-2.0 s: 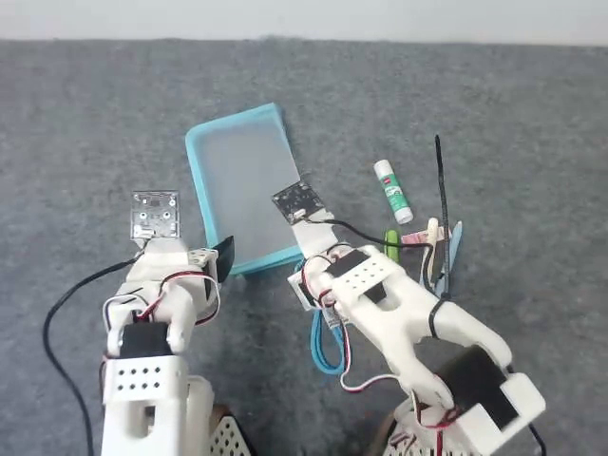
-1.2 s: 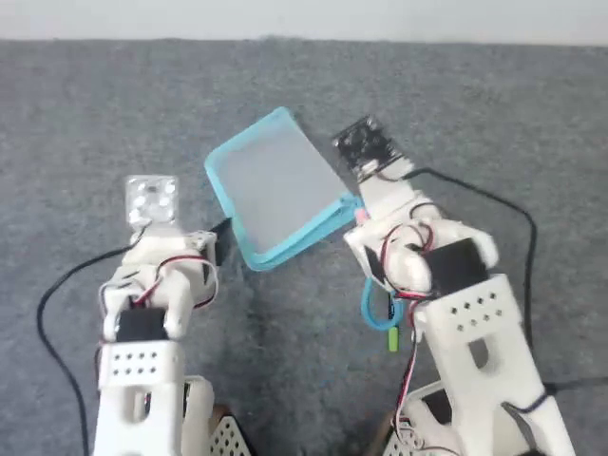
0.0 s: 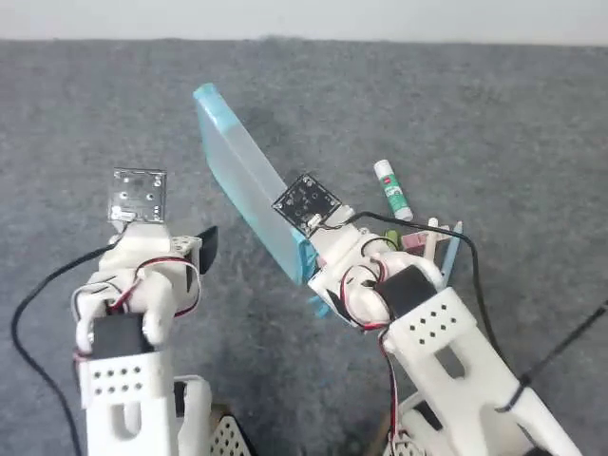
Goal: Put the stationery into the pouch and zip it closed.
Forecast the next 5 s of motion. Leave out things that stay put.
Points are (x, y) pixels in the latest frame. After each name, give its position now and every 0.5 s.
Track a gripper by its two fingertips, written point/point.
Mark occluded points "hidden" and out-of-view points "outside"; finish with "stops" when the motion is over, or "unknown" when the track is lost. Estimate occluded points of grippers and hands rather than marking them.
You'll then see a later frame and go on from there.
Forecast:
blue-trimmed mesh zipper pouch: (255, 182) (267, 191) (290, 199) (309, 185) (293, 187) (281, 211) (277, 207) (271, 198) (262, 186) (268, 184) (274, 181)
left gripper: (156, 230)/(217, 226) (199, 222)/(254, 226) (221, 224)/(266, 233) (128, 228)/(176, 221) (141, 258)/(171, 261) (167, 264)/(195, 274) (253, 265)/(289, 295) (244, 249)/(295, 268) (224, 240)/(275, 247) (222, 240)/(273, 245) (219, 240)/(271, 244)
right gripper: (317, 258)/(327, 251) (312, 247)/(321, 239) (299, 261)/(309, 253) (302, 280)/(311, 272) (300, 285)/(310, 276) (324, 274)/(333, 265) (318, 265)/(328, 256) (310, 260)/(319, 252) (313, 263)/(322, 255) (315, 270)/(325, 262) (318, 277)/(327, 268)

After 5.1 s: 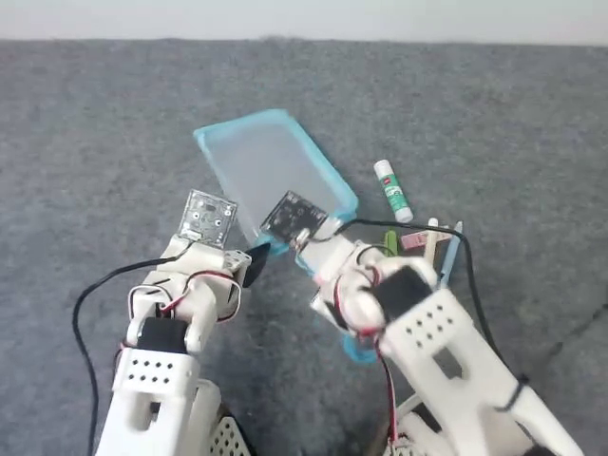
blue-trimmed mesh zipper pouch: (275, 180) (344, 205) (359, 218) (328, 210) (280, 194) (270, 193) (260, 193) (251, 191) (249, 191) (249, 191) (256, 190)
green and white glue stick: (393, 192) (420, 198) (440, 202) (440, 202) (439, 200) stops
pink eraser: (426, 237) (426, 237) (426, 237) (426, 237) (426, 237) hidden hidden hidden (426, 237) (421, 238) (403, 240)
left gripper: (219, 240)/(271, 243) (230, 245)/(282, 249) (244, 249)/(291, 256) (233, 245)/(263, 249) (213, 237)/(222, 238) (202, 236)/(212, 238) (192, 236)/(202, 238) (187, 236)/(197, 238) (186, 236)/(197, 238) (186, 236)/(197, 238) (194, 235)/(204, 238)
right gripper: (318, 278)/(328, 270) (308, 306)/(316, 297) (300, 321)/(306, 310) (316, 304)/(323, 294) (346, 272)/(355, 263) (360, 267)/(371, 260) (375, 262)/(386, 256) (402, 262)/(428, 253) (421, 272)/(449, 267) (431, 276)/(458, 274) (431, 274)/(449, 274)

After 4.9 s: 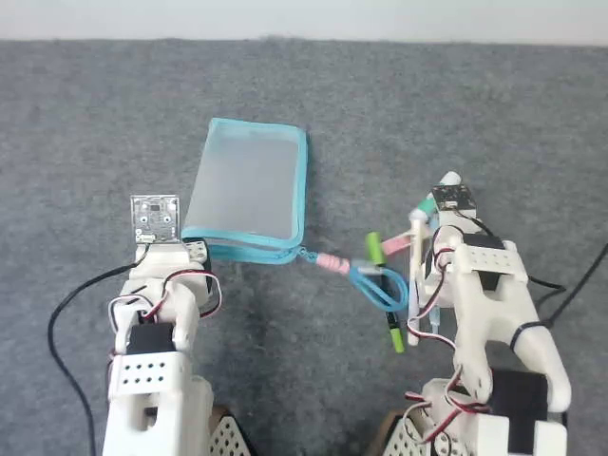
blue-trimmed mesh zipper pouch: (249, 191) (276, 188) (280, 187) (280, 187) (291, 187) (293, 187) (293, 187) (285, 189) (277, 191) (274, 193) (288, 192)
light blue pen: (435, 274) (427, 271) (363, 276) (334, 278) (324, 284) (334, 245) (337, 227) (315, 229) (294, 232) (278, 232) (288, 222)
cream white pen: (415, 282) (425, 283) (427, 284) (427, 284) (427, 284) hidden (428, 286) hidden hidden hidden hidden
left gripper: (186, 236)/(197, 238) (219, 234)/(228, 238) (219, 230)/(230, 237) (219, 230)/(230, 237) (230, 230)/(240, 237) (236, 232)/(247, 239) (250, 239)/(261, 244) (233, 235)/(243, 241) (215, 231)/(226, 237) (205, 228)/(216, 235) (224, 232)/(234, 239)
right gripper: (429, 276)/(449, 276) (423, 271)/(434, 270) (362, 282)/(371, 275) (338, 288)/(347, 279) (331, 294)/(338, 285) (337, 253)/(346, 246) (333, 224)/(345, 216) (330, 221)/(348, 210) (327, 218)/(351, 203) (323, 221)/(350, 204) (314, 249)/(331, 236)

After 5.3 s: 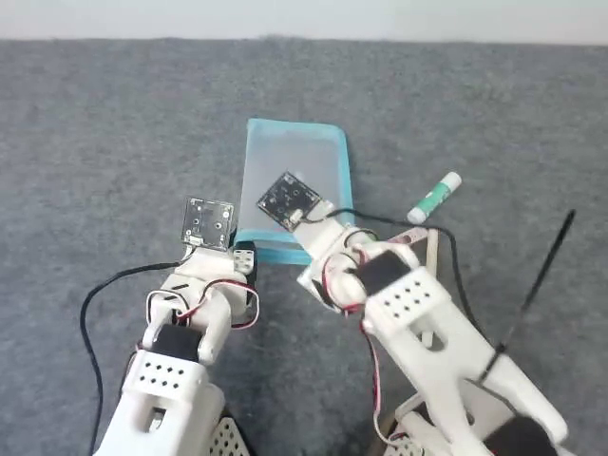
blue-trimmed mesh zipper pouch: (296, 192) (289, 191) (287, 194) (287, 196) (289, 196) (293, 196) (297, 197) (297, 197) (297, 196) (301, 196) (311, 198)
light blue pen: (294, 217) (299, 214) (297, 219) (298, 220) (302, 219) (307, 219) (312, 219) (313, 219) (315, 215) (318, 211) hidden
cream white pen: (430, 287) (430, 287) (430, 287) (429, 287) (417, 289) (390, 294) (363, 299) (357, 312) (356, 303) (349, 264) (337, 229)
left gripper: (235, 235)/(245, 242) (227, 234)/(238, 240) (221, 236)/(231, 241) (220, 237)/(230, 243) (223, 238)/(233, 243) (228, 238)/(239, 244) (234, 238)/(244, 245) (235, 238)/(245, 245) (236, 238)/(246, 245) (242, 240)/(252, 246) (253, 243)/(263, 250)
right gripper: (309, 265)/(320, 256) (346, 244)/(361, 235) (400, 260)/(424, 255) (420, 278)/(441, 275) (411, 284)/(424, 281) (384, 292)/(395, 286) (357, 300)/(367, 292) (350, 312)/(359, 303) (349, 303)/(357, 295) (345, 267)/(355, 258) (336, 238)/(349, 229)

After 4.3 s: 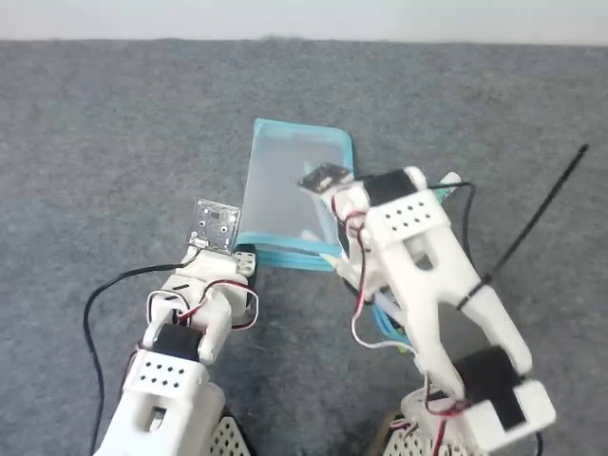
blue-trimmed mesh zipper pouch: (297, 195) (307, 197) (316, 199) (317, 200) (289, 199) stops
light blue pen: (318, 211) hidden hidden hidden (311, 197) stops
cream white pen: (354, 277) (342, 243) (329, 208) (314, 181) (294, 181) stops
green and black highlighter: (386, 293) (386, 293) (386, 293) (386, 293) (386, 293) (386, 293) (386, 293) (404, 290) (456, 287) (514, 289) (519, 300)
pink eraser: hidden hidden hidden hidden (401, 240) (401, 240) hidden hidden hidden (447, 231) (447, 231)
left gripper: (237, 238)/(248, 245) (249, 242)/(258, 248) (260, 245)/(269, 252) (258, 244)/(267, 252) (216, 234)/(226, 239) stops
right gripper: (349, 278)/(357, 270) (340, 250)/(351, 241) (331, 221)/(346, 212) (338, 210)/(357, 201) (395, 257)/(420, 250) (388, 268)/(413, 261) (374, 276)/(395, 268) (394, 281)/(407, 276) (448, 279)/(459, 277) (510, 279)/(522, 286) (519, 288)/(530, 294)

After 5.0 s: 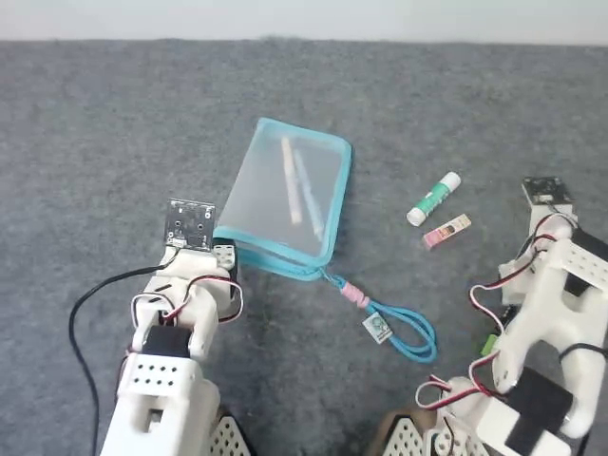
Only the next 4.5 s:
green and black highlighter: (519, 300) (515, 302) (510, 302) (491, 289) (465, 271) (487, 287) (485, 286) (473, 282) (462, 278) (452, 275)
right gripper: (519, 288)/(530, 294) (512, 294)/(525, 300) (505, 297)/(519, 303) (488, 289)/(503, 294) (471, 279)/(491, 282) (503, 291)/(526, 294) (481, 304)/(501, 302) (470, 298)/(488, 295) (460, 292)/(474, 288) (452, 287)/(464, 282)

